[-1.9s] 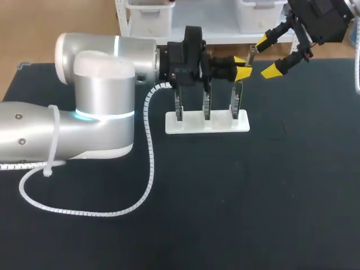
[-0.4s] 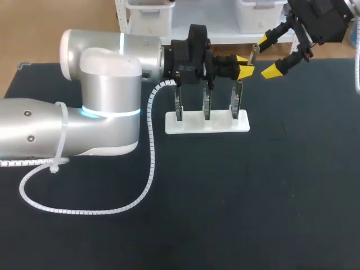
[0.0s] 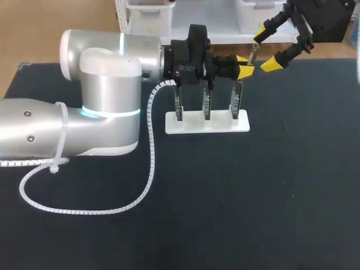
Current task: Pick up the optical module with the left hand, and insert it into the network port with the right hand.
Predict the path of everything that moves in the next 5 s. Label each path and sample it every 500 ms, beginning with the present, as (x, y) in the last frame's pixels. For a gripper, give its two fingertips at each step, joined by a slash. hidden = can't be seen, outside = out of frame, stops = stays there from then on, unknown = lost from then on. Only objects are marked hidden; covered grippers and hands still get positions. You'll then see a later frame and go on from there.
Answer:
robot's left gripper: (250, 65)/(251, 69) (250, 65)/(251, 69) (250, 65)/(251, 69) (250, 65)/(251, 69) (250, 65)/(251, 69) (250, 65)/(251, 69) (250, 65)/(251, 69) (249, 64)/(251, 68) (248, 58)/(254, 77) (247, 55)/(255, 80) (239, 49)/(245, 77)
robot's right gripper: (263, 67)/(256, 42) (266, 71)/(259, 41) (262, 66)/(253, 35) (257, 61)/(247, 30) (254, 63)/(245, 34) (254, 63)/(245, 34) (251, 54)/(248, 42) (251, 51)/(249, 47) stops

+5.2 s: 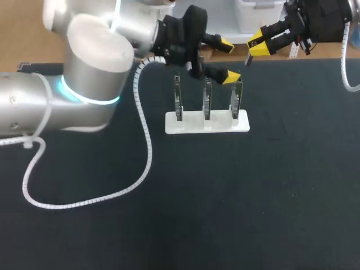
small silver optical module: (251, 55) (251, 55) (251, 55) (251, 55) (251, 55) (241, 69) (248, 65) (248, 68) (246, 69) stops
robot's left gripper: (231, 50)/(237, 76) (228, 46)/(230, 73) (220, 47)/(223, 72) stops
robot's right gripper: (250, 50)/(249, 46) (250, 50)/(249, 46) (250, 50)/(249, 46) (250, 50)/(249, 46) (250, 50)/(249, 46) (242, 64)/(240, 60) (248, 62)/(246, 58) (248, 65)/(246, 61) (245, 65)/(243, 62) stops

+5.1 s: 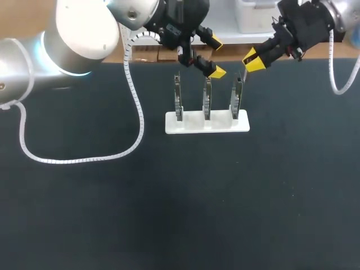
small silver optical module: (246, 71) (244, 70) (241, 70) (239, 70) (238, 66) (239, 68) stops
robot's right gripper: (246, 67)/(244, 64) (244, 66)/(242, 63) (242, 66)/(240, 63) (239, 67)/(237, 64) (239, 63)/(237, 60) (239, 65)/(237, 62) stops

